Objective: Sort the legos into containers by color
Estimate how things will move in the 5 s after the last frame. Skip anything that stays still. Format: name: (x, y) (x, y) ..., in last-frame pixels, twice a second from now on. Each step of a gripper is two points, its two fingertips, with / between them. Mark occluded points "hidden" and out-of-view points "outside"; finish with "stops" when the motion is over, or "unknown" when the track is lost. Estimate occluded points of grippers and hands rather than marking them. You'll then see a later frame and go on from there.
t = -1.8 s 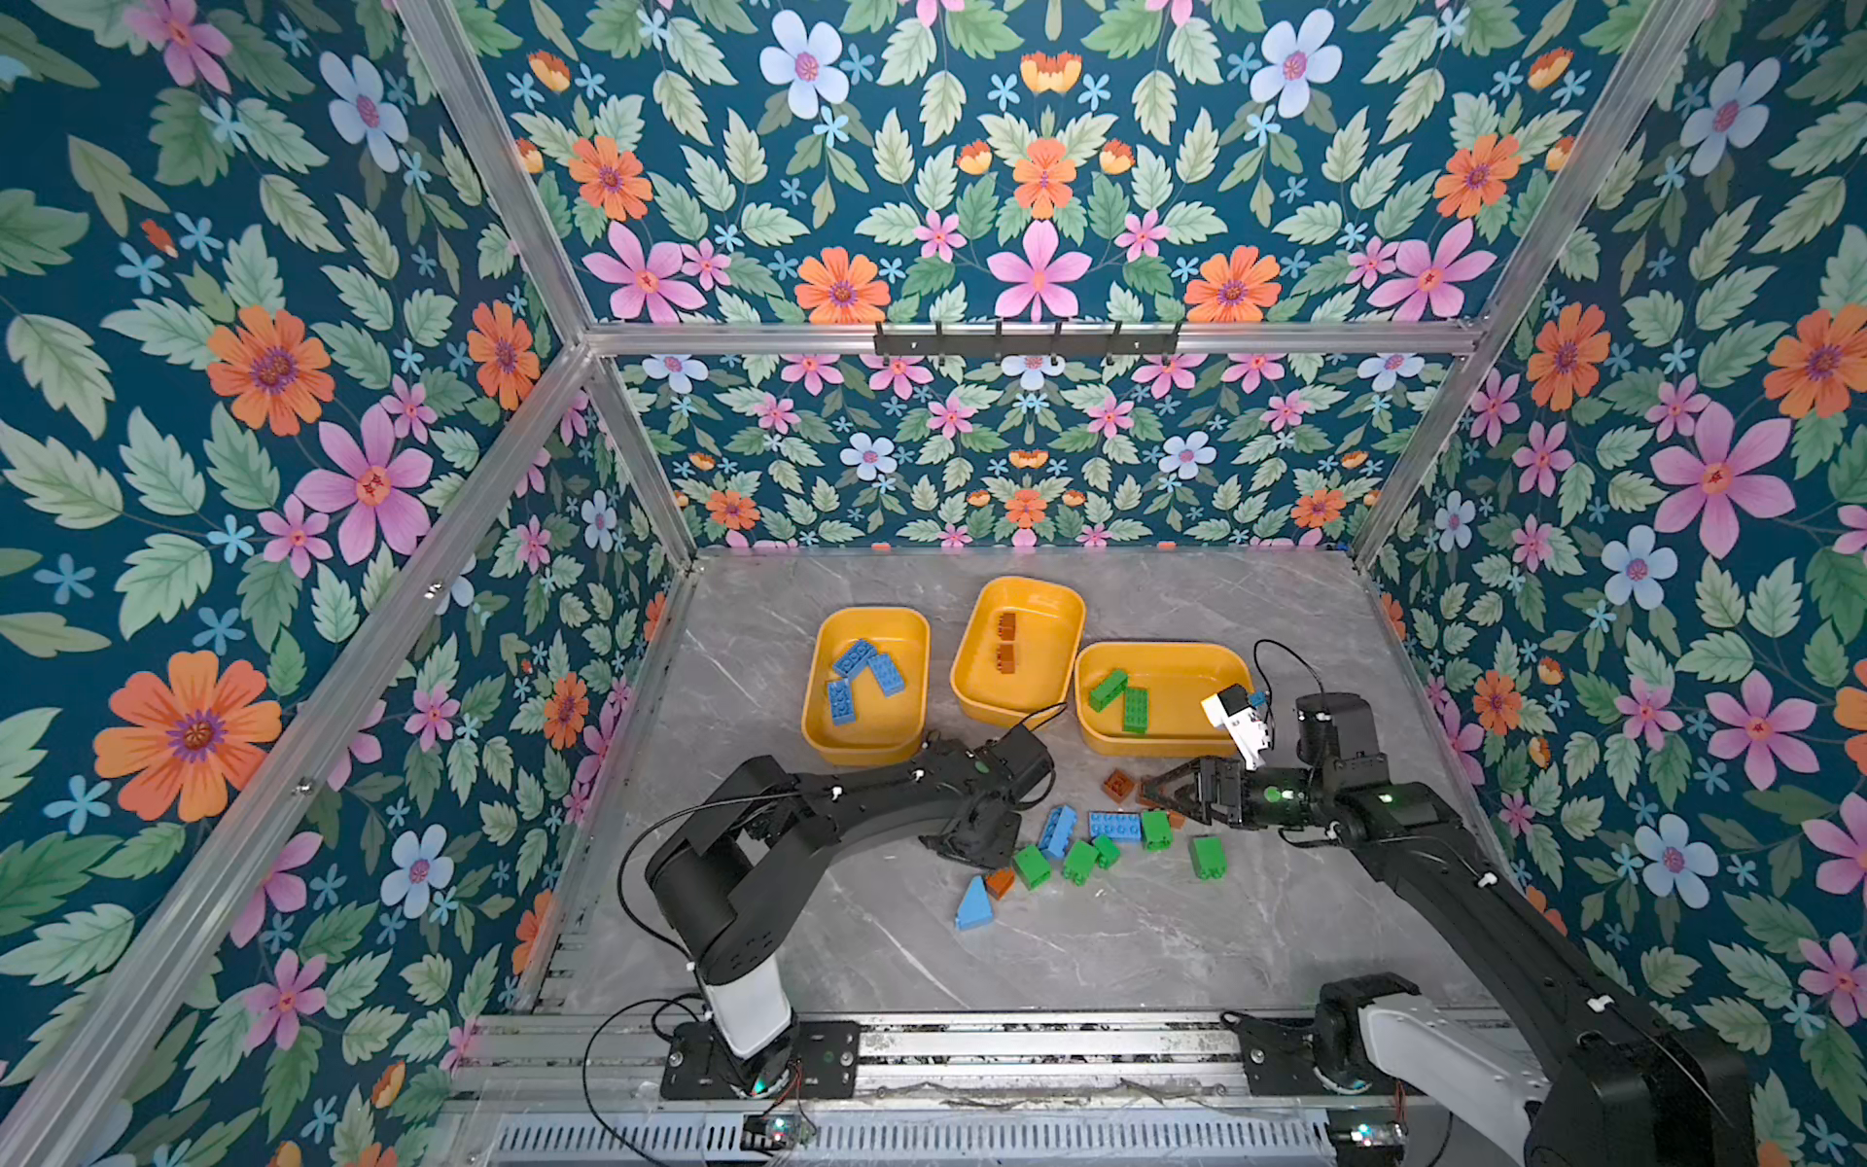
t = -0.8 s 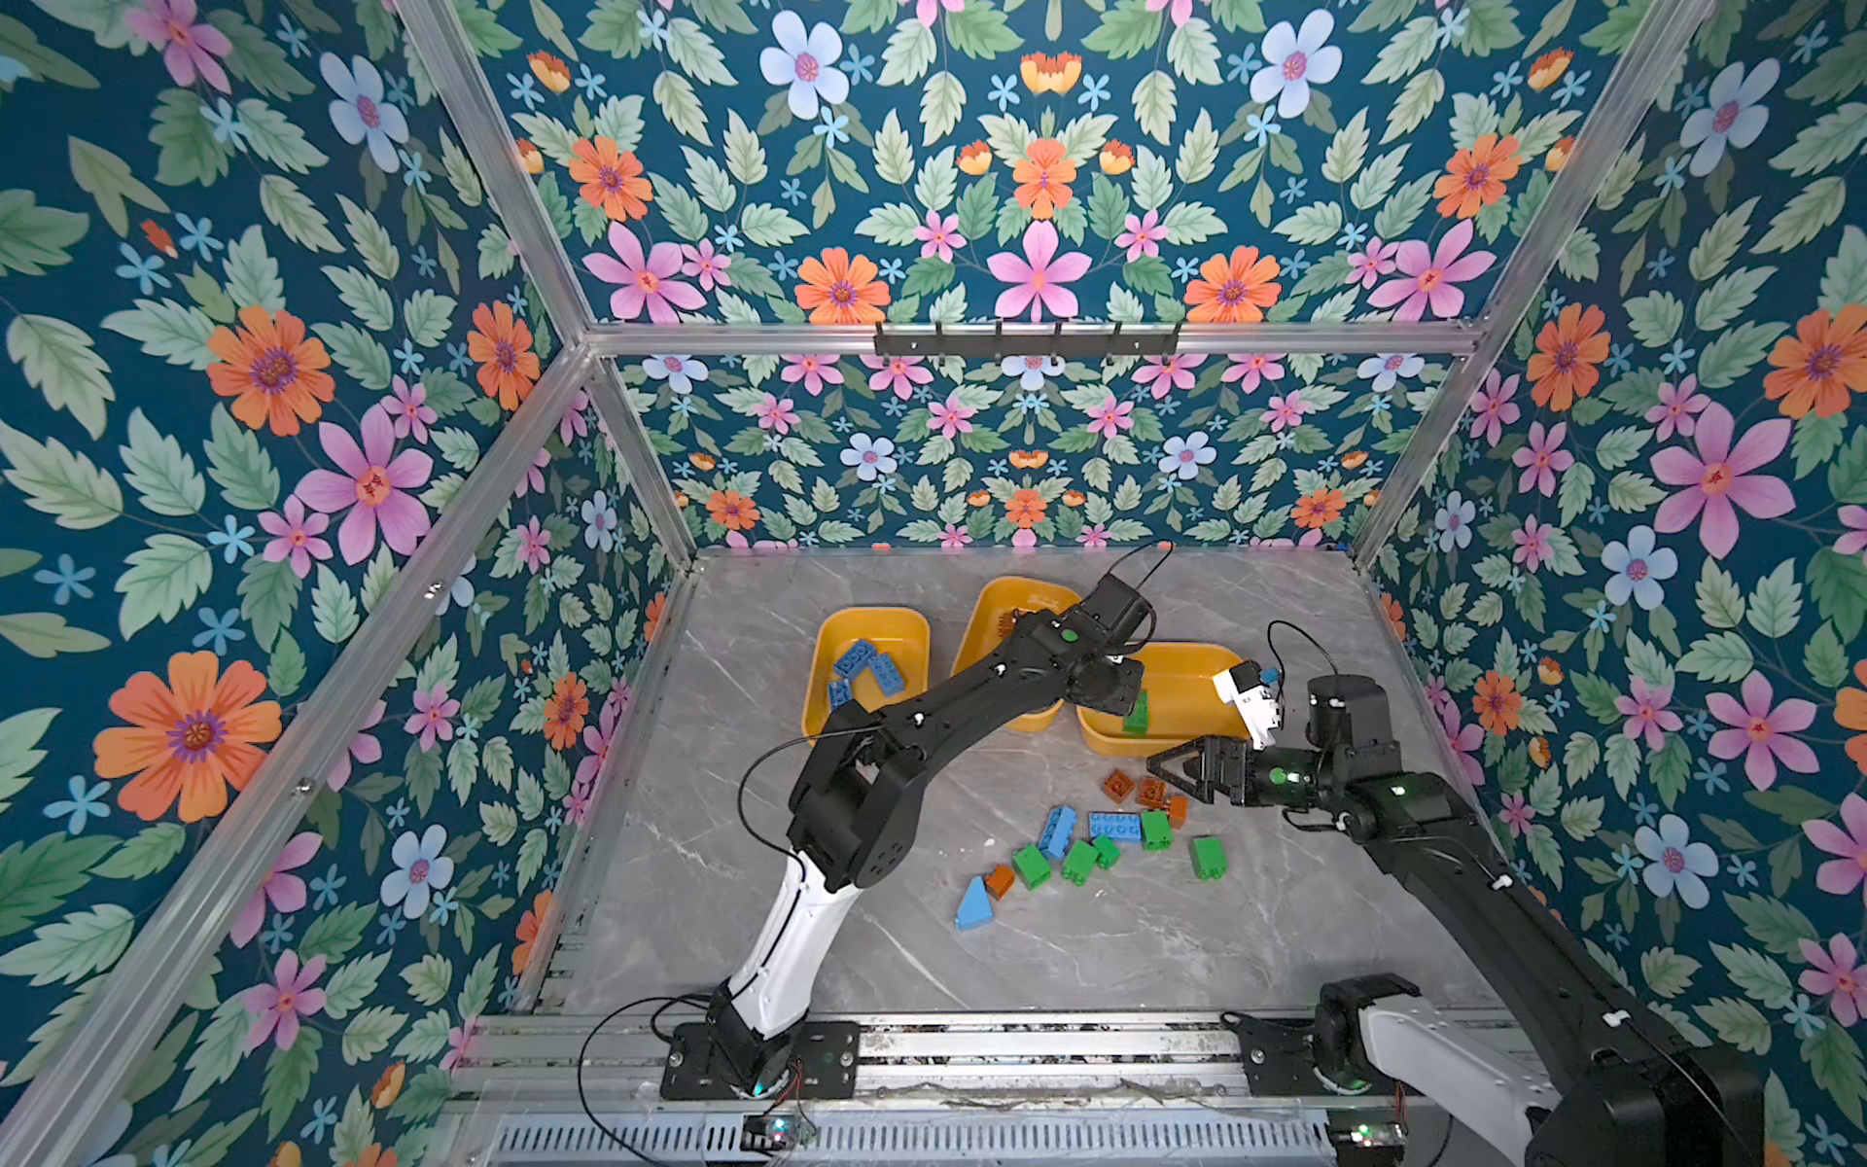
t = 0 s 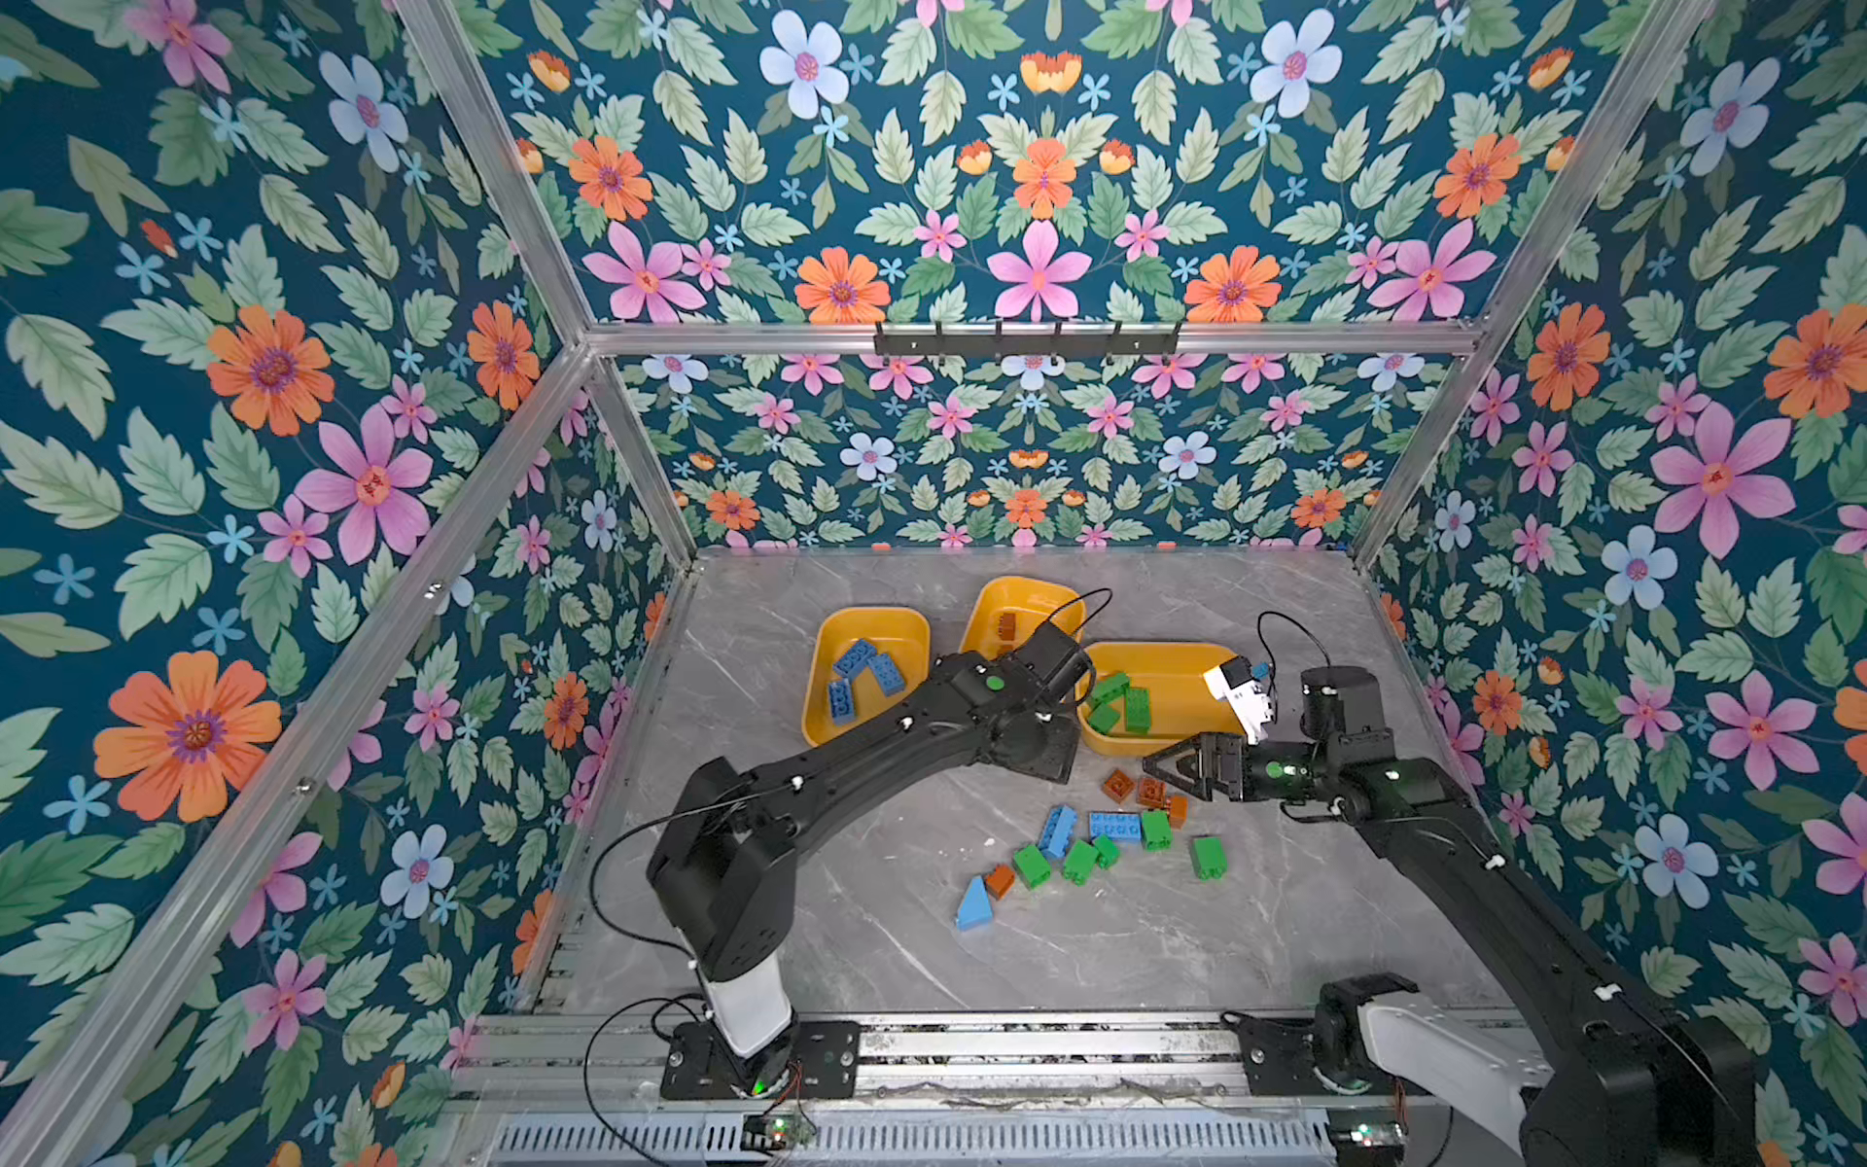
light blue sloped lego: (971, 904) (971, 904) hidden hidden hidden hidden hidden (866, 712) hidden hidden hidden
robot's left gripper: (1013, 751)/(1064, 764) (966, 889)/(1023, 889) (941, 930)/(995, 920) (947, 915)/(992, 905) (955, 898)/(988, 892) (893, 741)/(926, 741) (859, 697)/(890, 701) (849, 686)/(918, 691) (854, 723)/(925, 715) stops
robot's right gripper: (1144, 763)/(1175, 765) (1141, 770)/(1169, 772) (1139, 780)/(1167, 782) (1140, 782)/(1168, 785) (1140, 782)/(1168, 786) (1138, 766)/(1163, 771) (1140, 762)/(1164, 765) (1089, 801)/(1121, 799) (1009, 843)/(1061, 847) (984, 874)/(1028, 888) (990, 881)/(1021, 893)

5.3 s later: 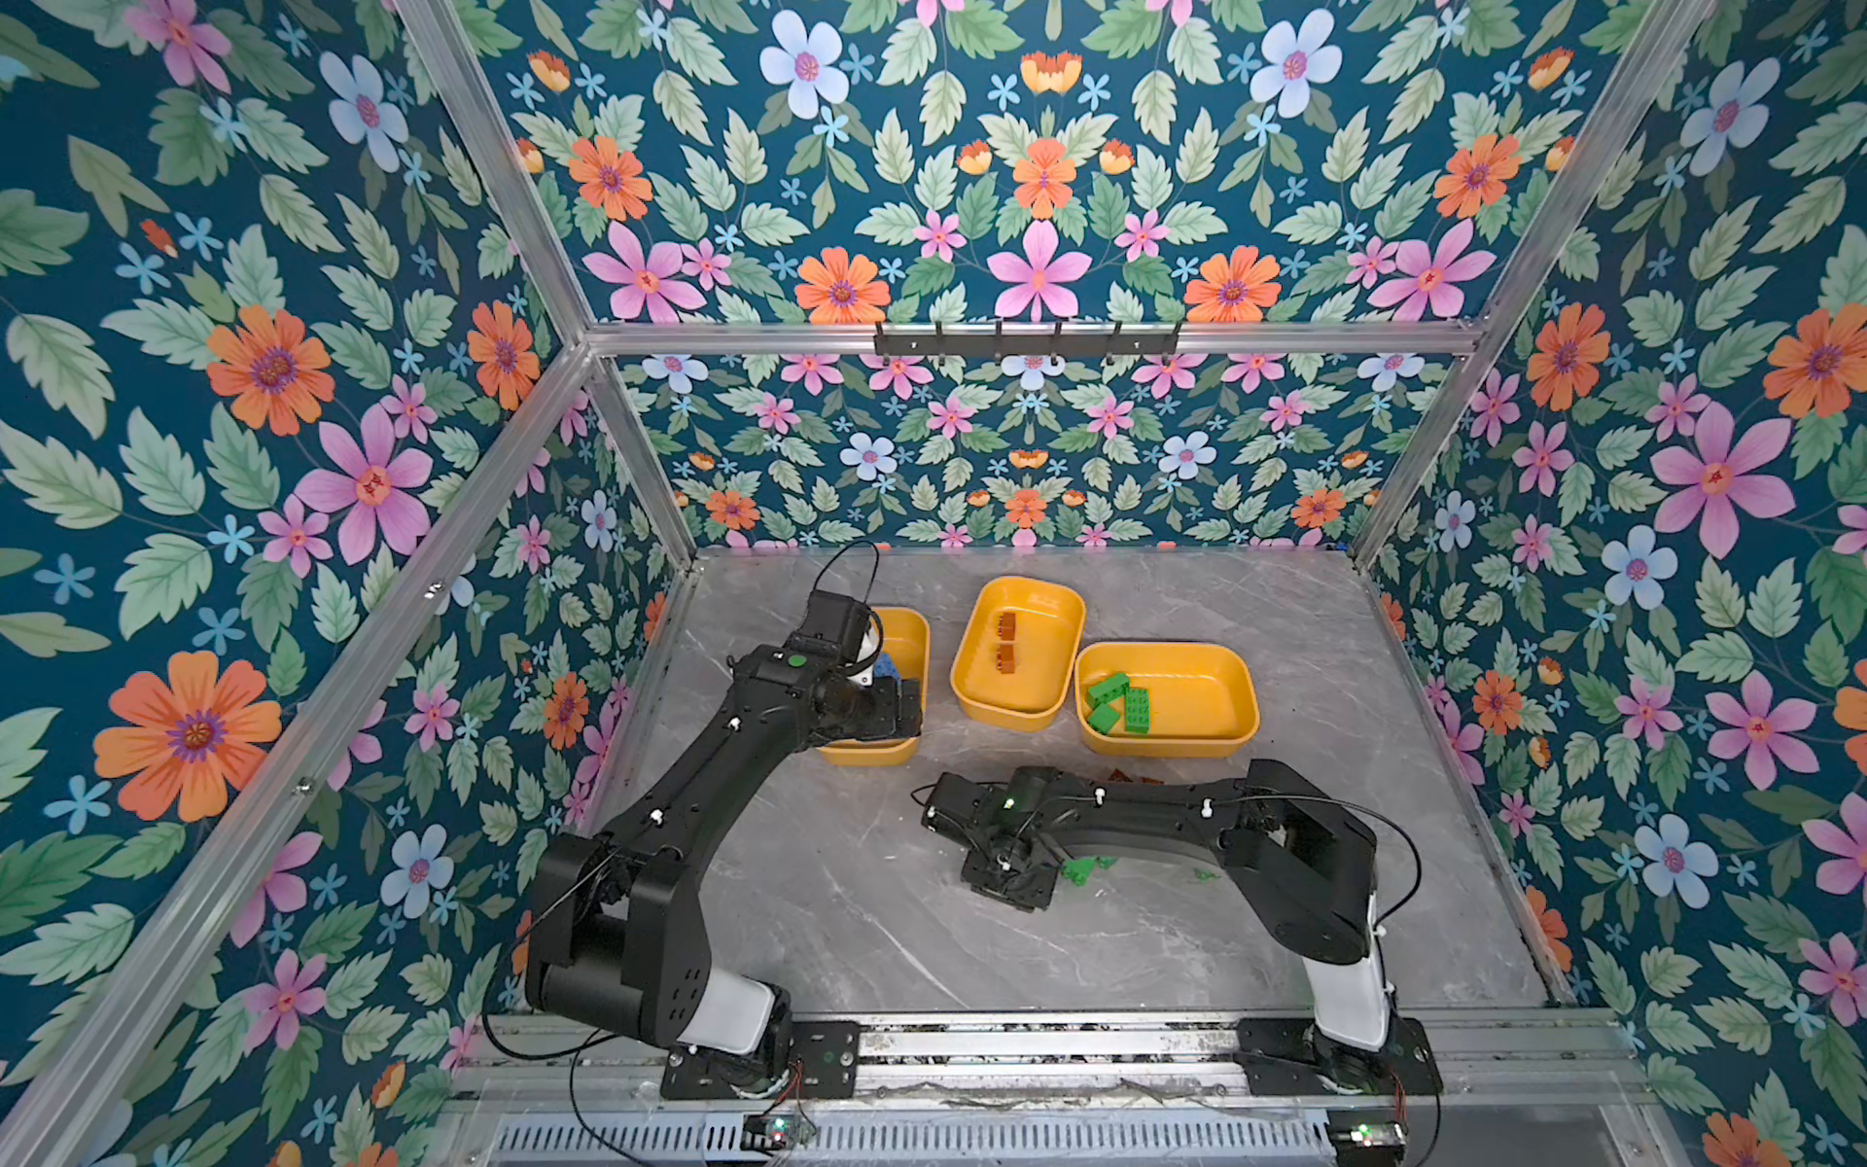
robot's left gripper: (849, 727)/(919, 719) (842, 729)/(912, 721) (850, 731)/(918, 712) (858, 735)/(920, 705) (859, 736)/(921, 706) (856, 752)/(919, 724) (854, 763)/(918, 737) (854, 772)/(917, 747) (854, 775)/(918, 750) (856, 777)/(919, 754) (862, 753)/(924, 729)
robot's right gripper: (995, 884)/(1018, 892) (992, 848)/(1008, 853) (1031, 692)/(1045, 698) (993, 655)/(1005, 659) (977, 663)/(1010, 672) (993, 763)/(1036, 756) (1016, 862)/(1055, 841) (1016, 876)/(1053, 853) (1023, 868)/(1052, 846) (1027, 862)/(1044, 849) (1056, 744)/(1076, 737)

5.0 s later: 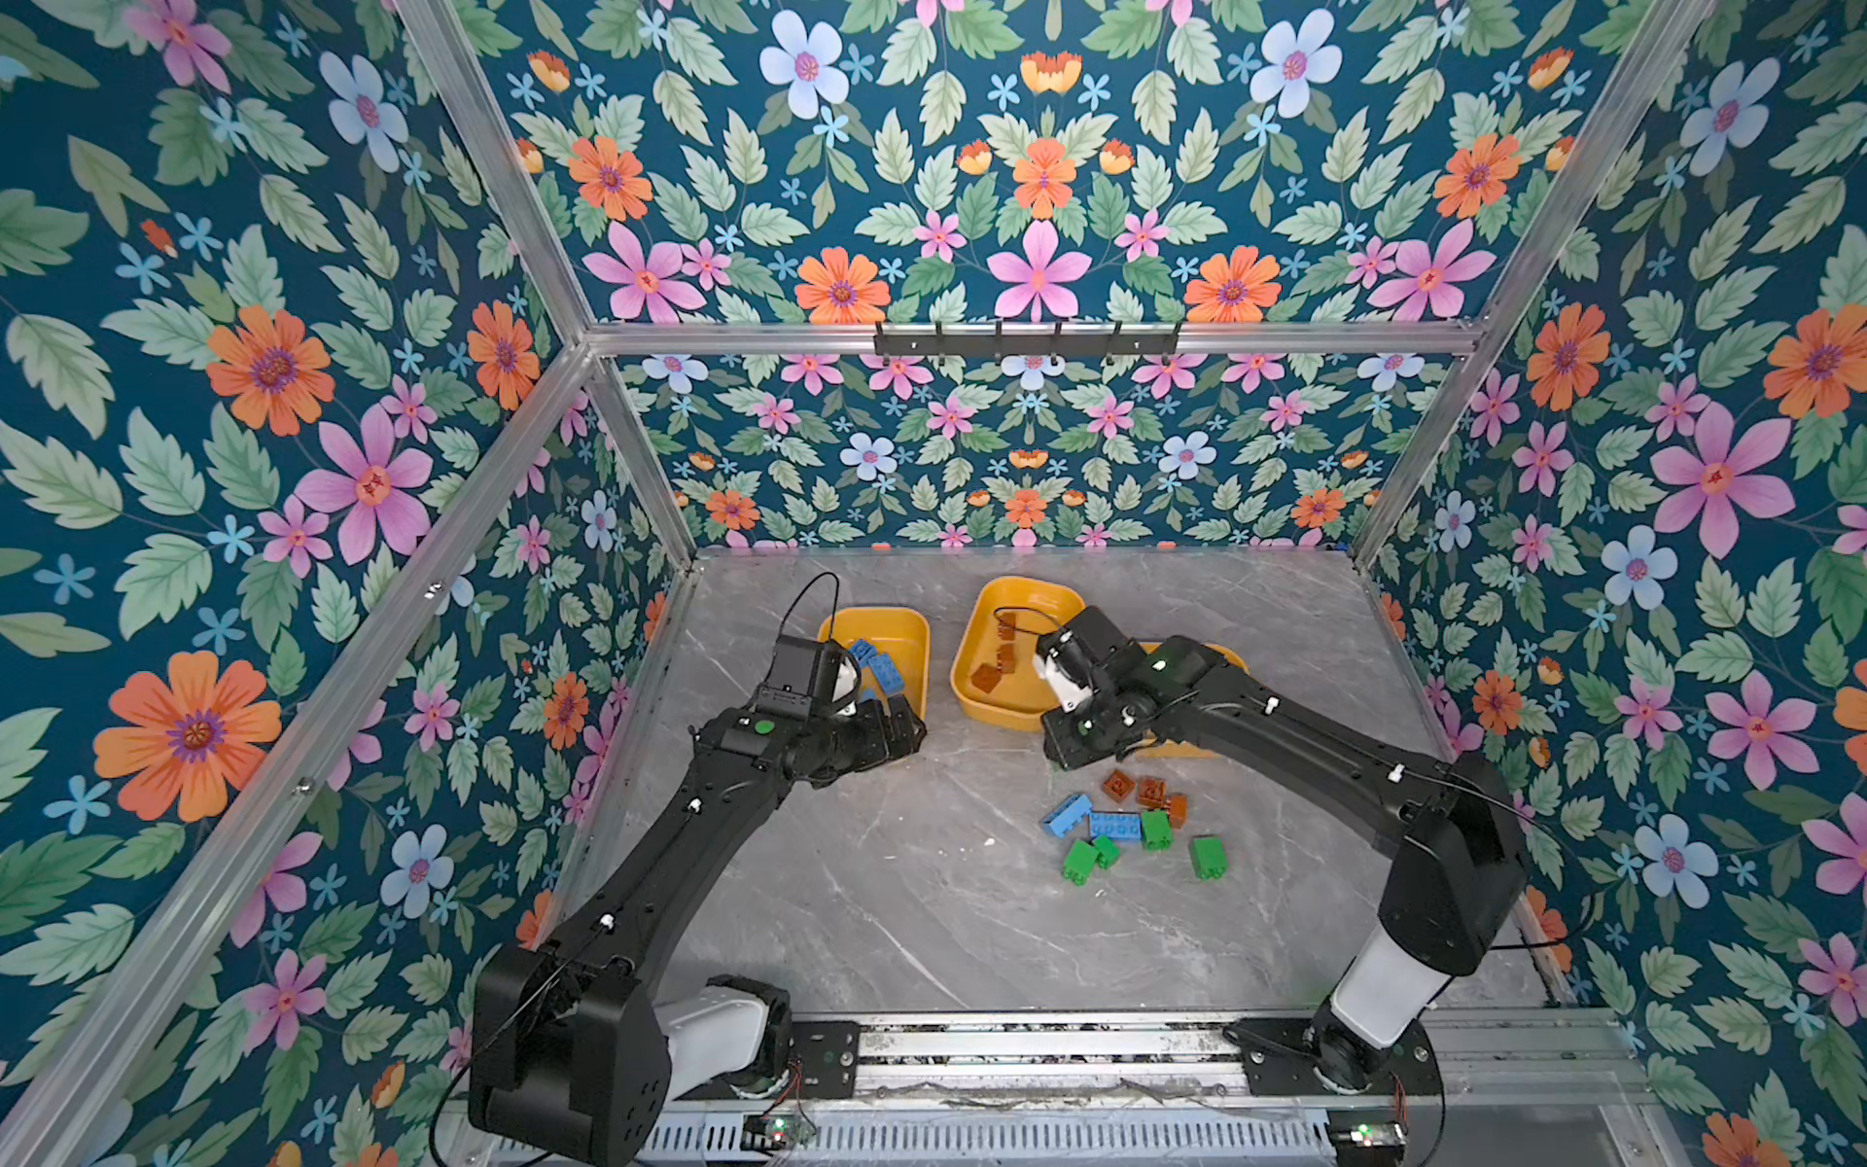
long blue lego brick: (1068, 814) (1068, 814) (1068, 814) (1068, 814) (1068, 814) (1068, 814) (1065, 814) hidden hidden (896, 691) (899, 718)
robot's left gripper: (861, 754)/(924, 730) (878, 738)/(935, 710) (878, 742)/(936, 714) (877, 746)/(935, 719) (873, 755)/(933, 730) (864, 774)/(926, 750) (861, 777)/(923, 753) (856, 773)/(920, 751) (817, 765)/(885, 740) (800, 771)/(869, 741) (798, 775)/(867, 745)
robot's right gripper: (1050, 752)/(1069, 745) (1125, 690)/(1145, 690) (1102, 702)/(1129, 704) (1094, 726)/(1130, 730) (1072, 777)/(1120, 780) (1047, 807)/(1092, 823) (1035, 813)/(1070, 831) (1045, 807)/(1057, 813) (961, 727)/(974, 729) (888, 703)/(901, 704) (890, 704)/(930, 705)

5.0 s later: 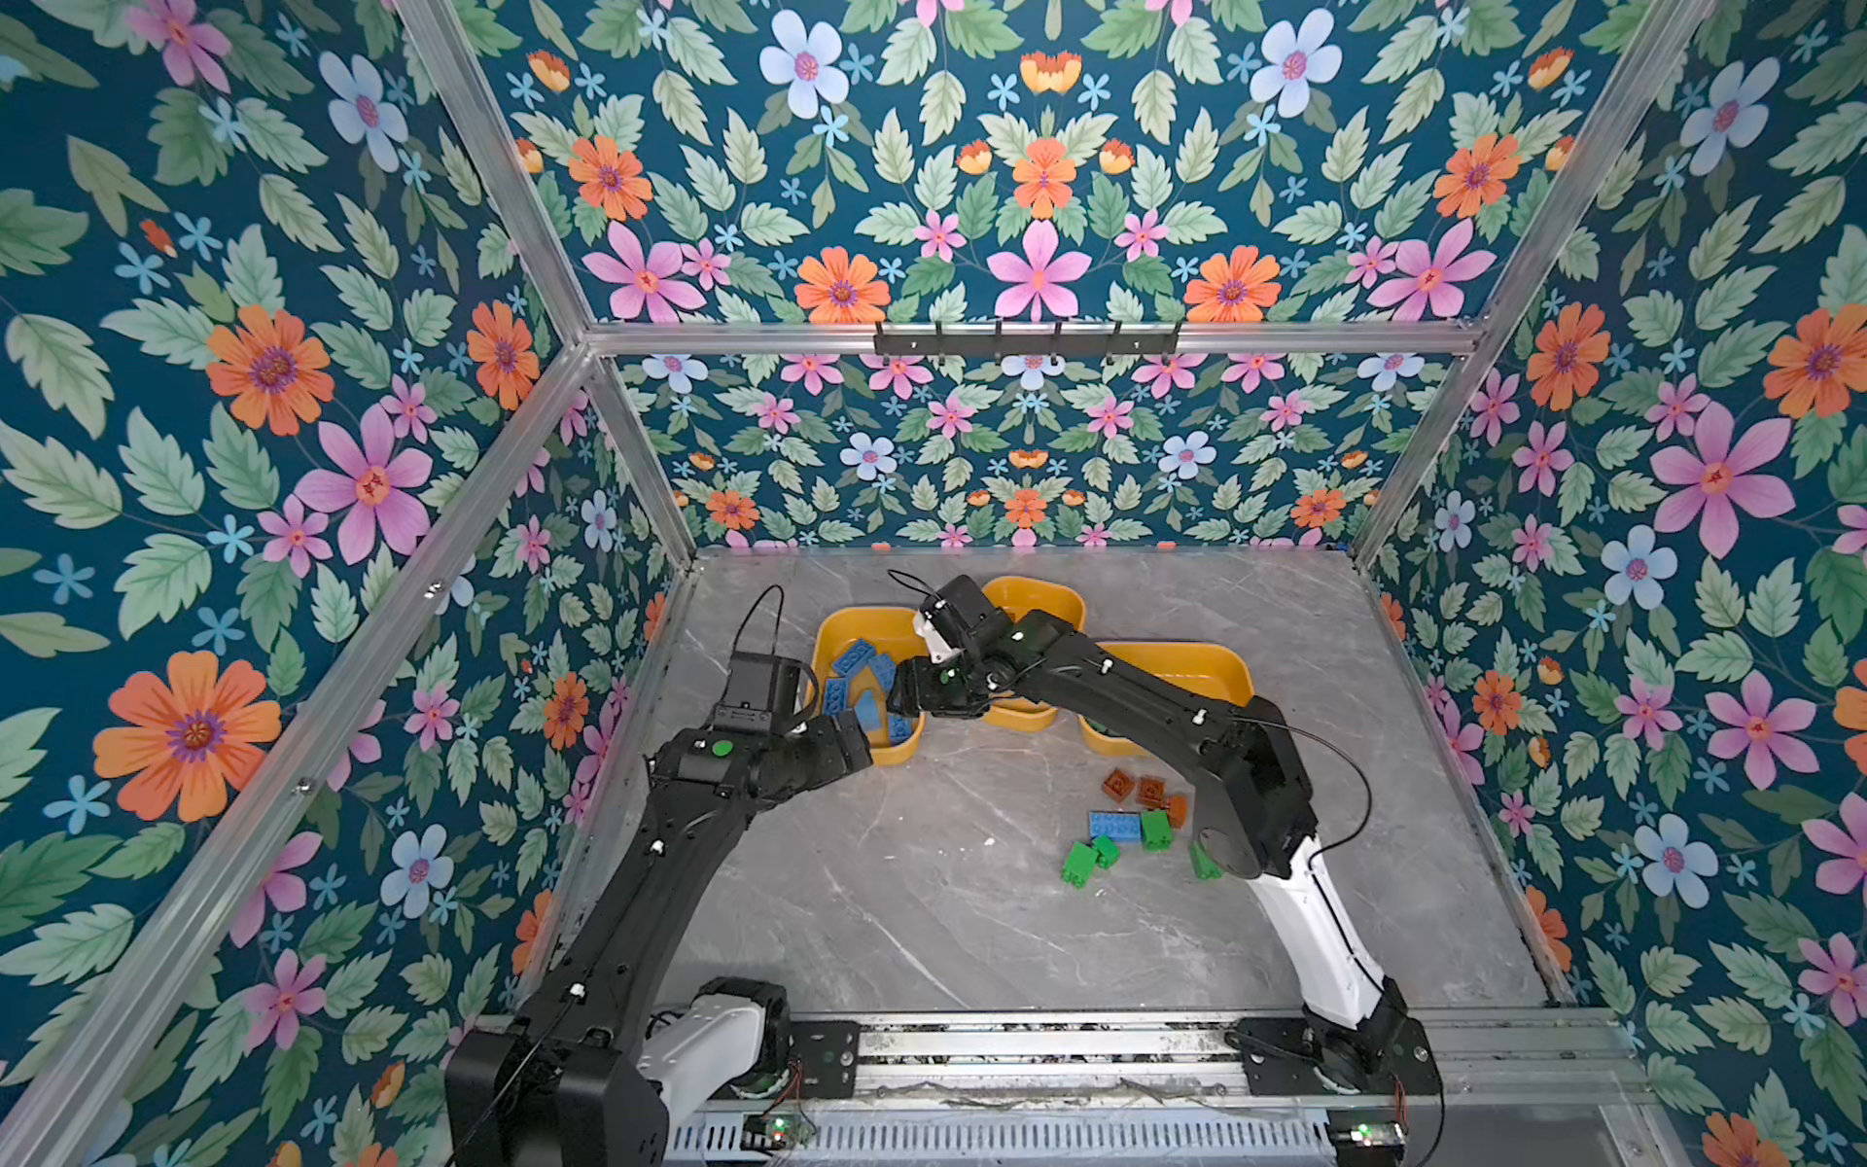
green square lego brick: (1079, 861) (1079, 861) hidden hidden hidden hidden hidden (1173, 694) stops
robot's left gripper: (798, 775)/(867, 745) (816, 779)/(882, 750) (829, 776)/(892, 747) (827, 779)/(891, 750) (830, 776)/(893, 746) (857, 745)/(911, 710) (869, 733)/(918, 696) (868, 735)/(918, 698) (866, 742)/(917, 706) (864, 757)/(915, 721) (862, 762)/(913, 726)
robot's right gripper: (890, 704)/(930, 705) (1015, 767)/(1076, 783) (1053, 845)/(1112, 872) (1054, 866)/(1086, 881) (1063, 810)/(1083, 819) (1154, 705)/(1173, 715) (1146, 694)/(1166, 697) (1121, 709)/(1168, 713) (1080, 838)/(1129, 832) (1085, 856)/(1118, 848) (1096, 854)/(1106, 850)

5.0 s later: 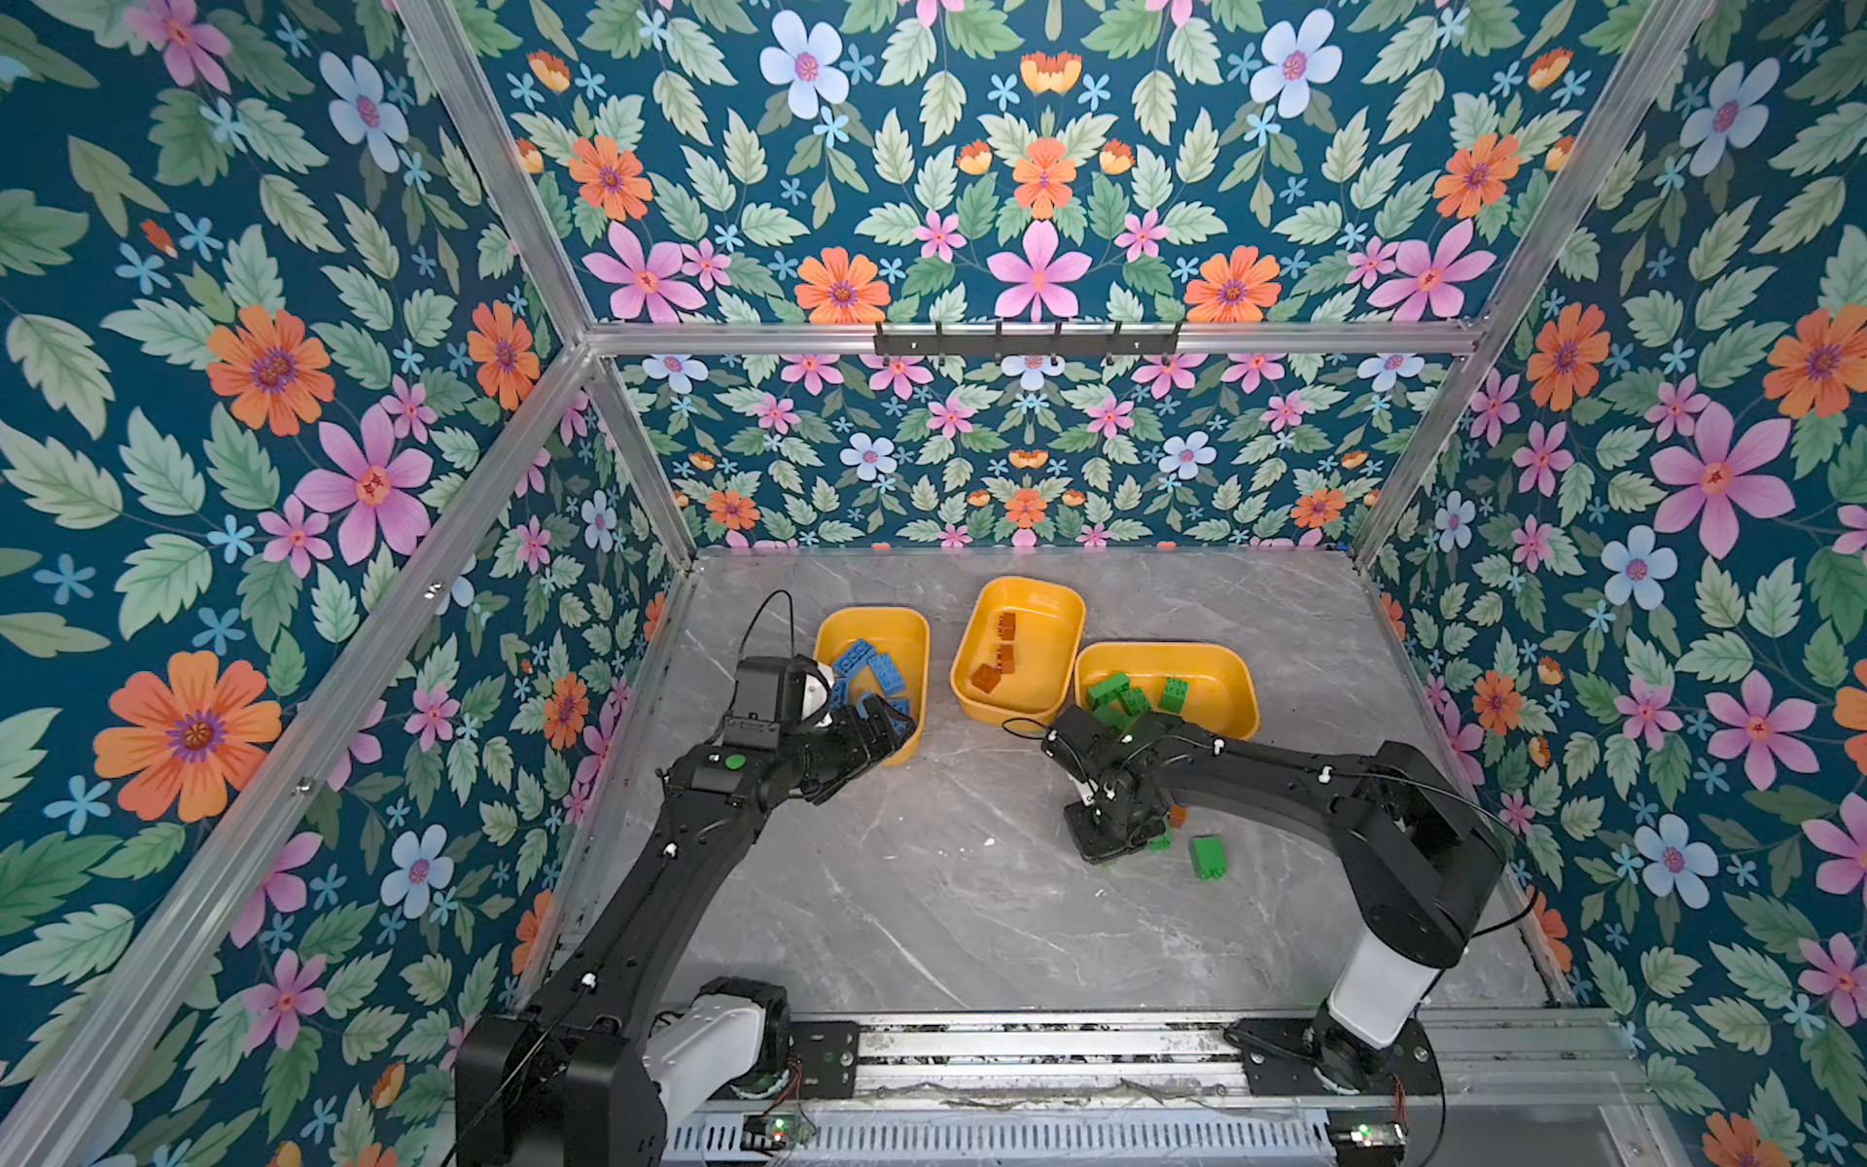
brown square lego brick: hidden hidden (1117, 782) (1117, 782) hidden hidden hidden hidden (1027, 651) stops
robot's left gripper: (862, 762)/(913, 726) (868, 744)/(917, 707) (879, 731)/(925, 692) stops
robot's right gripper: (1096, 854)/(1106, 850) (1123, 747)/(1136, 746) (1172, 709)/(1186, 710) (1132, 714)/(1173, 711) (1108, 795)/(1146, 778) (1100, 796)/(1129, 775) (1108, 788)/(1121, 778) (1041, 702)/(1056, 695) (1020, 656)/(1048, 648) (1032, 679)/(1071, 667) (1109, 828)/(1135, 793)

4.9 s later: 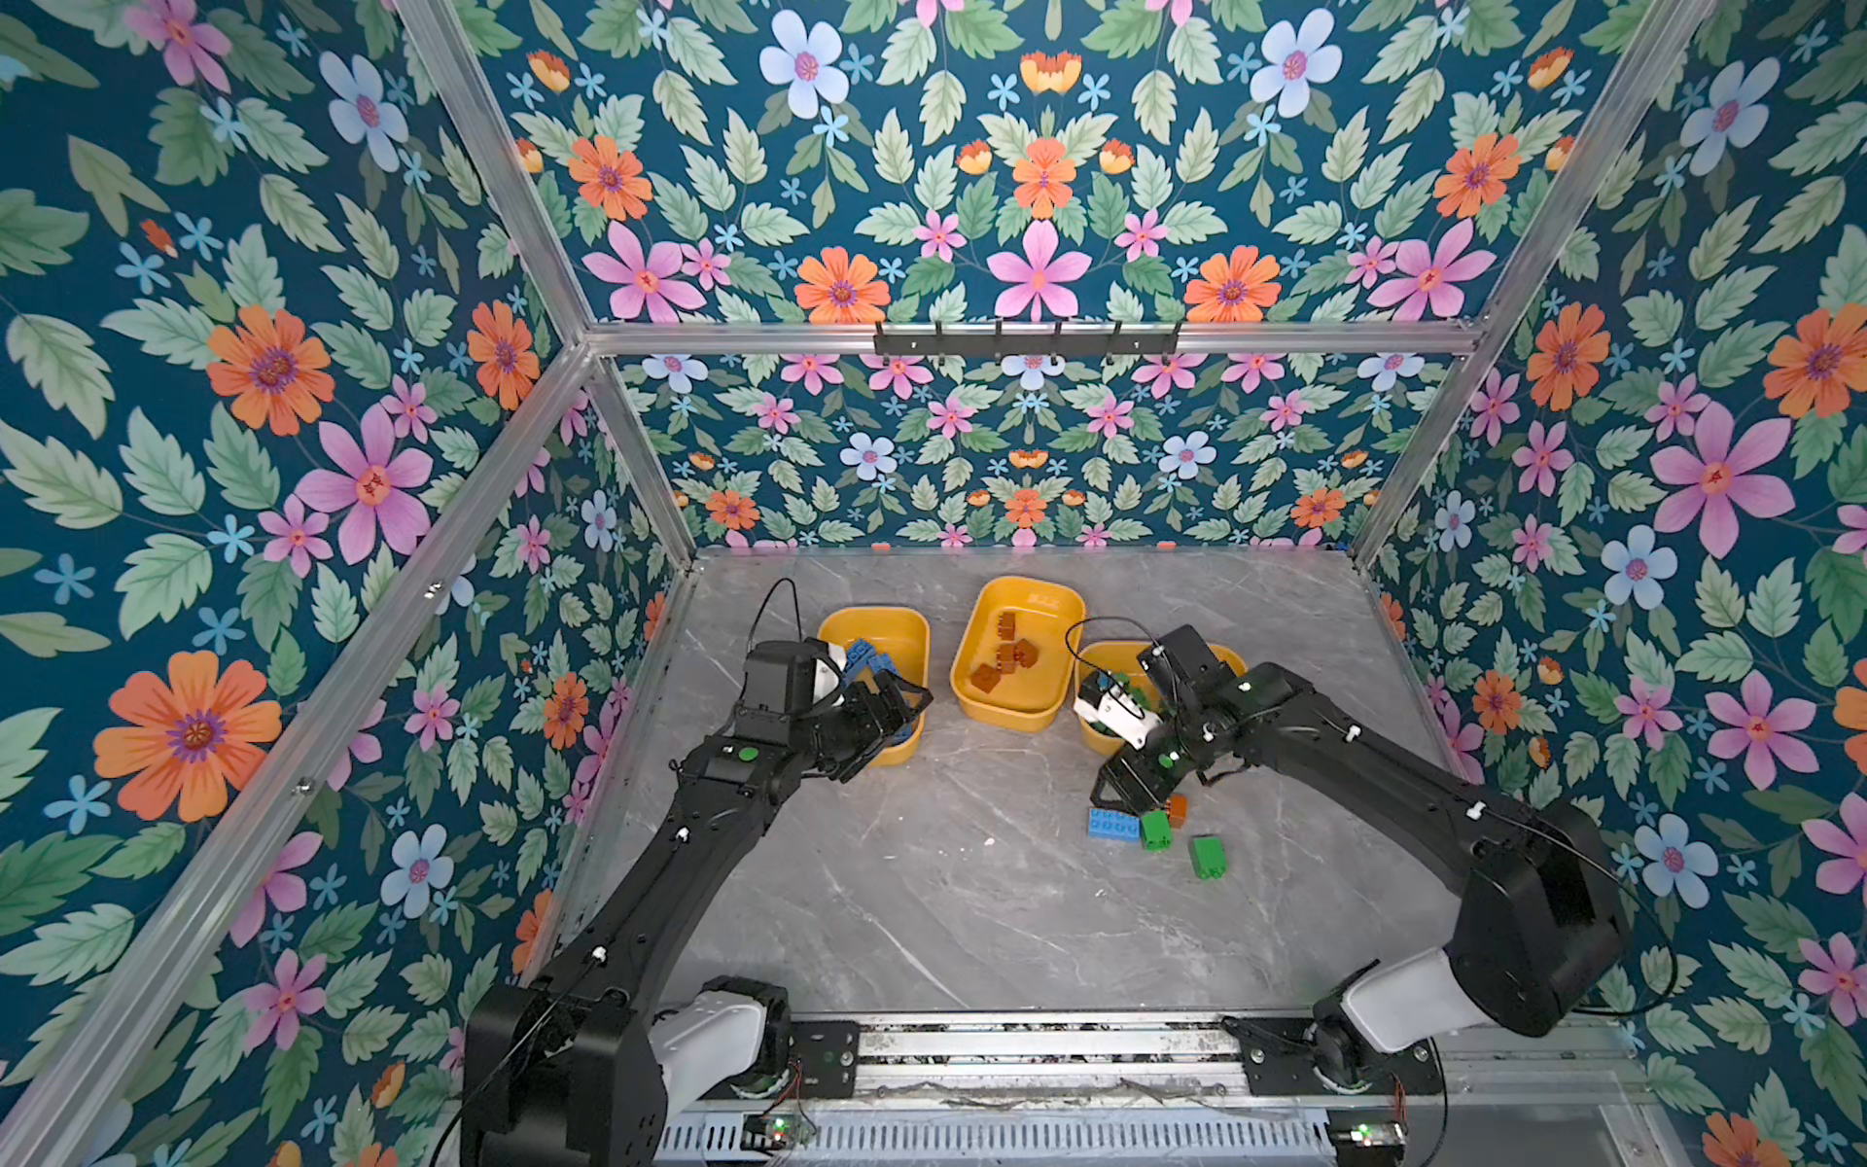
wide blue lego brick: (1111, 826) (1114, 826) (1112, 821) (1086, 797) (1002, 729) (920, 687) (879, 681) stops
robot's left gripper: (887, 736)/(930, 696) (890, 736)/(933, 696) (888, 738)/(931, 698) (885, 741)/(929, 701) (857, 732)/(910, 694) (822, 740)/(883, 703) (822, 748)/(883, 710) (826, 757)/(887, 719) (856, 751)/(911, 715) (871, 741)/(924, 706) (873, 746)/(925, 712)
robot's right gripper: (1095, 802)/(1124, 771) (1116, 857)/(1132, 814) (1112, 848)/(1121, 816) (1101, 819)/(1106, 803) (1006, 753)/(1014, 738) (913, 692)/(924, 682) (877, 685)/(894, 675) (894, 679)/(926, 659) (1047, 743)/(1088, 721) (1127, 779)/(1172, 781) (1124, 783)/(1165, 789)

